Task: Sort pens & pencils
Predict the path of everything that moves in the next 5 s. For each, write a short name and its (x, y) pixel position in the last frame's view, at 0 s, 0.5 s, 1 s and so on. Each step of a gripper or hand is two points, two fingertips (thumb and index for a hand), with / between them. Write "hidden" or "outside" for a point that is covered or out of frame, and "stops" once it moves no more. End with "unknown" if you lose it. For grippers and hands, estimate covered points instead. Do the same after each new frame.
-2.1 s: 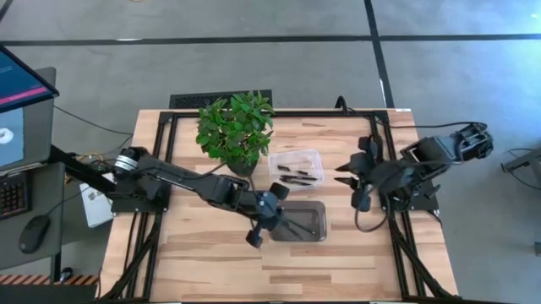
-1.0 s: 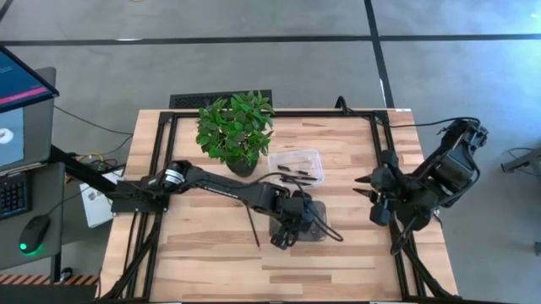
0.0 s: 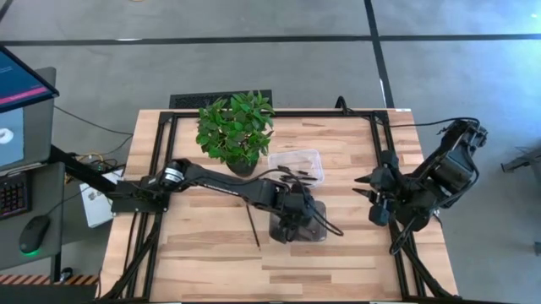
robot's left gripper: (302, 218)/(300, 222) (271, 221)/(268, 225) (256, 234)/(252, 238) (248, 222)/(244, 225) (256, 227)/(251, 229) (259, 231)/(255, 233) (259, 232)/(255, 234) (255, 230)/(251, 233) (250, 229)/(249, 230) stops
robot's right gripper: (353, 190)/(355, 180) (354, 189)/(356, 180) (356, 191)/(358, 182) (358, 180)/(361, 172) (357, 173)/(360, 165) (357, 174)/(360, 166) stops

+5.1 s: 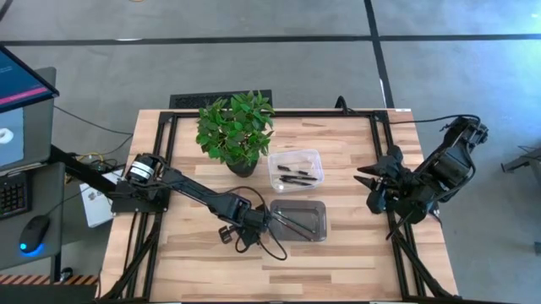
black pencil: (253, 225) (253, 225) hidden (263, 220) (281, 220) (287, 227) (288, 230) (289, 232) stops
green potted plant: (236, 133) (236, 133) (236, 133) (236, 133) (236, 133) (236, 133) (236, 133) (236, 133) (236, 133) (230, 125) (223, 118)
robot's left gripper: (250, 231)/(250, 231) (249, 230)/(249, 230) (256, 226)/(256, 226) (280, 217)/(280, 217) (295, 223)/(295, 223) (296, 229)/(296, 229) (293, 230)/(293, 231) (293, 230)/(292, 231) (299, 216)/(298, 219) (280, 181)/(279, 186) (231, 140)/(233, 144)
robot's right gripper: (354, 177)/(358, 169) (354, 177)/(358, 169) (354, 178)/(357, 170) (353, 179)/(357, 171) (353, 178)/(357, 171) (351, 182)/(355, 174) (351, 183)/(354, 175) (351, 182)/(354, 175) (351, 184)/(354, 177) (349, 177)/(353, 169) (357, 142)/(364, 135)

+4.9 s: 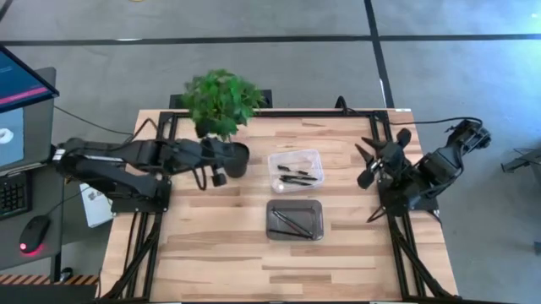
green potted plant: (224, 117) (218, 120) (212, 121) (200, 122) stops
robot's left gripper: (236, 143)/(238, 147) (218, 133)/(221, 136) (223, 150)/(225, 154) (212, 150)/(213, 153) (208, 156)/(210, 160) (210, 163)/(211, 167) stops
robot's right gripper: (355, 146)/(361, 138) (368, 133)/(375, 128) (365, 139)/(372, 135) (363, 141)/(370, 137) (363, 141)/(370, 137) (363, 142)/(369, 137) (359, 144)/(366, 140) (352, 139)/(360, 136) (310, 138)/(316, 132) (320, 123)/(325, 117) (344, 132)/(349, 127)

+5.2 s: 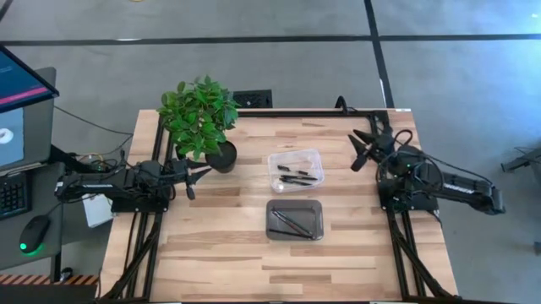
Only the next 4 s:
human hand: outside outside outside outside outside (1, 300)/(11, 294) (6, 269)/(20, 256) (12, 244)/(27, 228) (12, 243)/(26, 228)

